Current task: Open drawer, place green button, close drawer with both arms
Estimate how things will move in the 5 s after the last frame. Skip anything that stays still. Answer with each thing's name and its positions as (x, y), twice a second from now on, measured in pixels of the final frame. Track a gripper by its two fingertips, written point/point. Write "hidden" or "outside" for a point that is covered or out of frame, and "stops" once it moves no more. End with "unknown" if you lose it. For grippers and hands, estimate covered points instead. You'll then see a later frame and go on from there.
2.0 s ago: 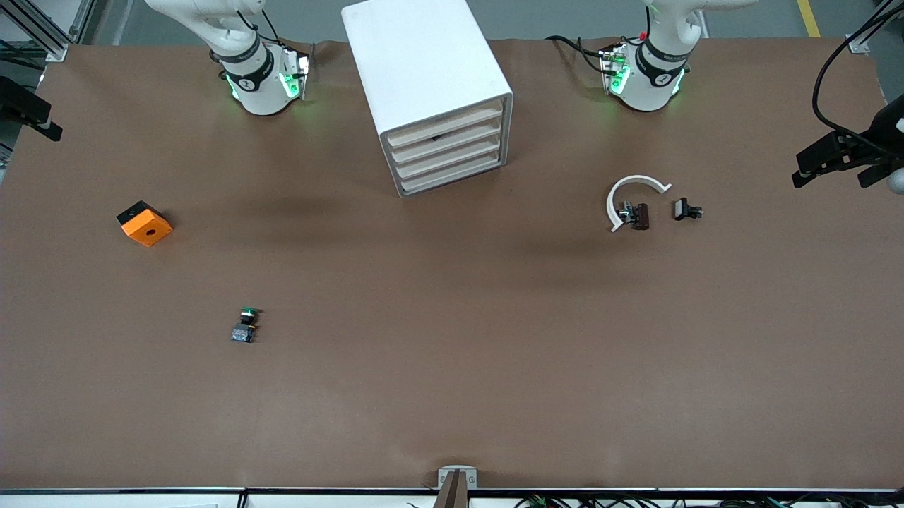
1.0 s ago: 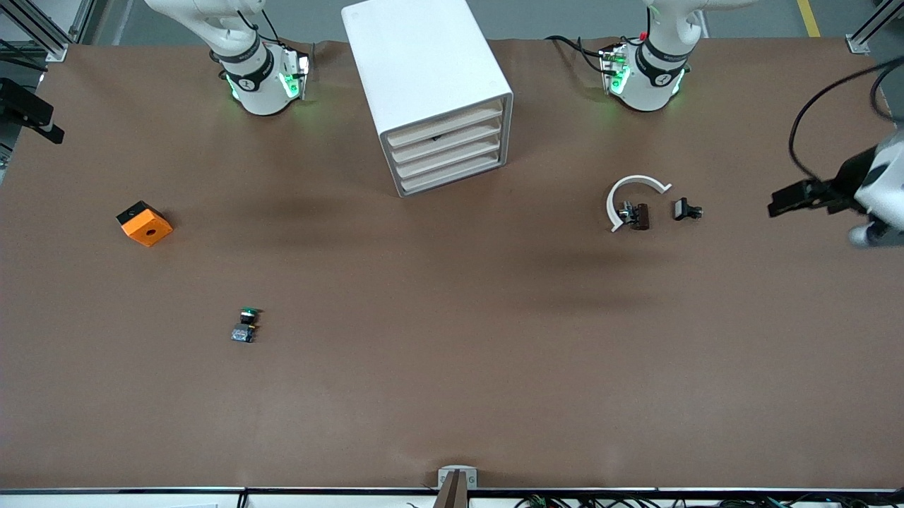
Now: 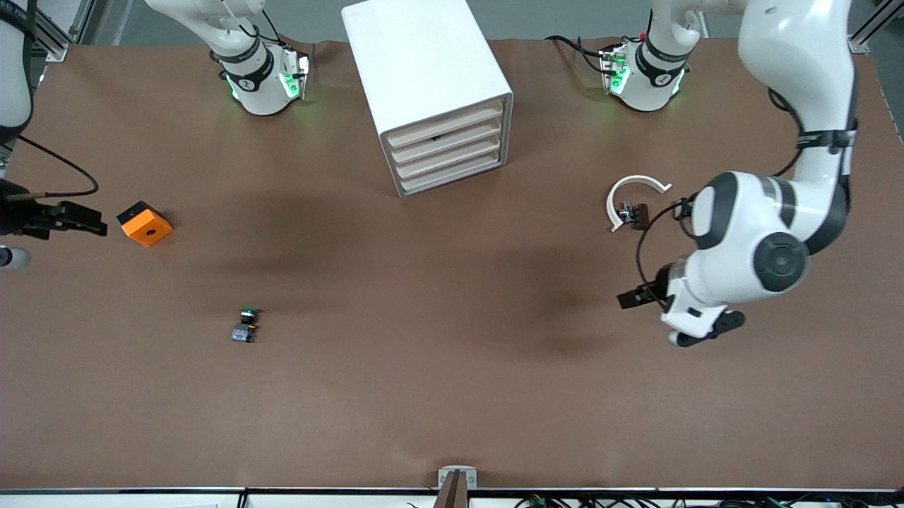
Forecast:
green button: (246, 326) (246, 326) (246, 326) (246, 326) (246, 326) (246, 326) (246, 326) (246, 326) (246, 326) (250, 317) (329, 281)
white drawer: (444, 144) (444, 144) (444, 144) (444, 144) (444, 144) (444, 144) (444, 144) (444, 144) (444, 144) (450, 158) (460, 180)
robot's left gripper: (624, 300)/(662, 285) (565, 296)/(593, 269) (530, 288)/(547, 253) (514, 248)/(520, 213) (495, 209)/(498, 181) (481, 175)/(484, 156) (477, 166)/(479, 148) (474, 150)/(475, 141) (475, 148)/(476, 145) (487, 174)/(487, 170) (496, 207)/(497, 201)
robot's right gripper: (49, 233)/(102, 230) (69, 270)/(118, 271) (113, 290)/(156, 298) (165, 315)/(205, 322) (205, 322)/(241, 328) (220, 327)/(256, 332) (223, 327)/(258, 332) (232, 329)/(254, 333) (235, 331)/(250, 334) (237, 322)/(252, 327) (319, 283)/(334, 292)

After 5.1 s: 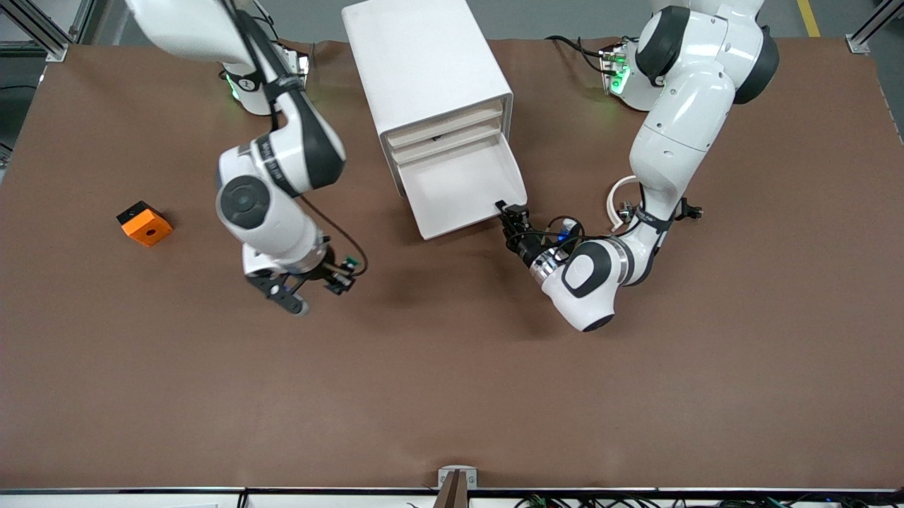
green button: (342, 275) (407, 235) (447, 207) (461, 196) (469, 192) (470, 195) (470, 195) hidden hidden hidden hidden
white drawer: (462, 183) (462, 183) (462, 183) (462, 183) (462, 183) (462, 183) (462, 183) (462, 183) (457, 172) (446, 150) (444, 144)
robot's left gripper: (497, 208)/(497, 202) (497, 218)/(498, 198) (492, 232)/(504, 199) (510, 254)/(533, 221) (520, 304)/(546, 275) (506, 318)/(536, 295) (472, 299)/(504, 282) (453, 255)/(486, 242) (441, 223)/(474, 211) (438, 193)/(470, 178) (432, 180)/(462, 163)
robot's right gripper: (332, 276)/(346, 286) (404, 234)/(417, 245) (435, 205)/(448, 215) (445, 196)/(457, 206) (453, 189)/(465, 199) (456, 180)/(483, 203) (418, 211)/(455, 230) (311, 251)/(357, 260) (142, 265)/(194, 267) (52, 246)/(104, 249) (34, 241)/(89, 240)

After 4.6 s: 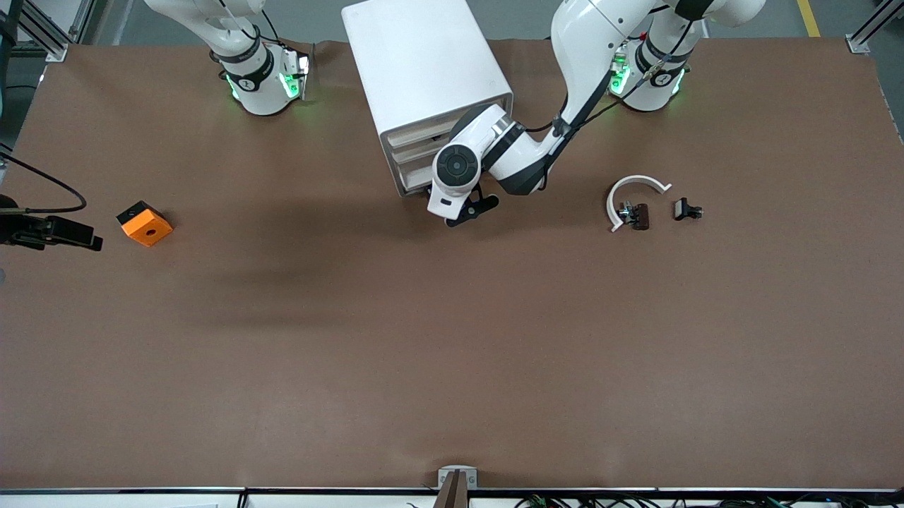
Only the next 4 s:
robot's left gripper: (437, 189)/(469, 174) (432, 181)/(461, 162) (430, 183)/(460, 164) (455, 230)/(488, 211) (529, 273)/(565, 252) (673, 227)/(721, 217) (737, 201)/(785, 198) (769, 188)/(825, 186) (799, 176)/(860, 174)
robot's right gripper: (45, 244)/(98, 245) (31, 240)/(88, 239) (13, 239)/(73, 238) (2, 222)/(60, 222) outside/(38, 193) outside/(52, 174) (6, 159)/(62, 159) (2, 149)/(59, 148) outside/(57, 147)

